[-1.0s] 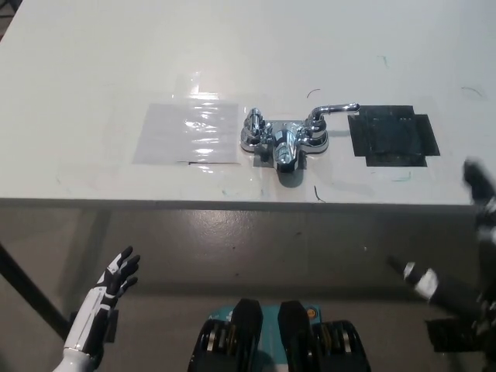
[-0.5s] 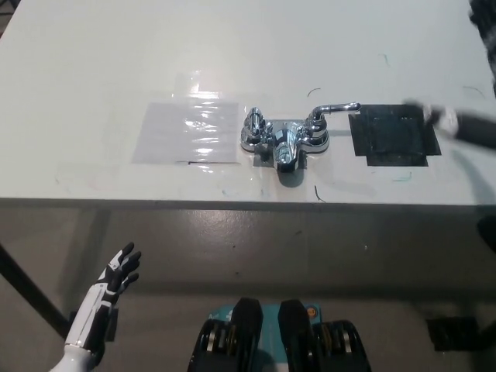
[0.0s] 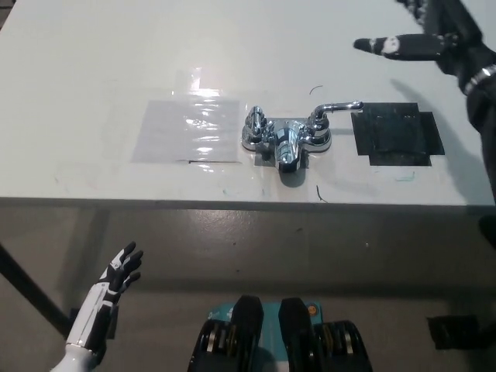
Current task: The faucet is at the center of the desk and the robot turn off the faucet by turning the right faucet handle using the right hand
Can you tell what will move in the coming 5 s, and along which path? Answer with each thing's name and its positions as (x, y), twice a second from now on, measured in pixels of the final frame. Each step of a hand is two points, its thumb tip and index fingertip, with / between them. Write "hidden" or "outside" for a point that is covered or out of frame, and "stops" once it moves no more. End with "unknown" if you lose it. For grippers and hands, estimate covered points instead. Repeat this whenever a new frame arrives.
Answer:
chrome faucet lever handle: (332, 112) (332, 112) (332, 112) (332, 112) (332, 112) (328, 112) (324, 113) (314, 119) (308, 122) stops
right robot hand: (355, 44)/(391, 0) (330, 81)/(356, 18) (320, 100)/(344, 43) (313, 111)/(337, 58) (310, 115)/(333, 65) (306, 121)/(324, 71) (303, 126)/(319, 75) (289, 143)/(302, 88) (284, 157)/(300, 91) (273, 160)/(300, 92) (258, 155)/(297, 88)

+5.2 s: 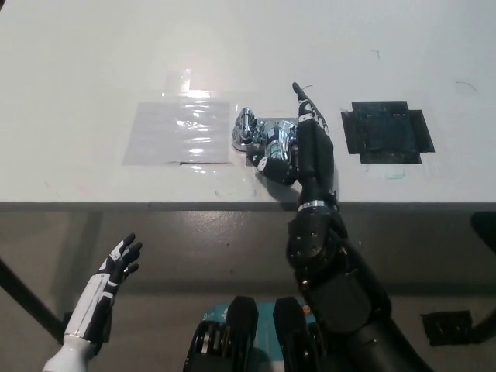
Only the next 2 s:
chrome faucet lever handle: (308, 123) (319, 122) (317, 122) stops
right robot hand: (250, 150)/(295, 84) (254, 133)/(301, 52) (319, 58)/(416, 0) (384, 200)/(478, 177) (373, 297)/(438, 231)

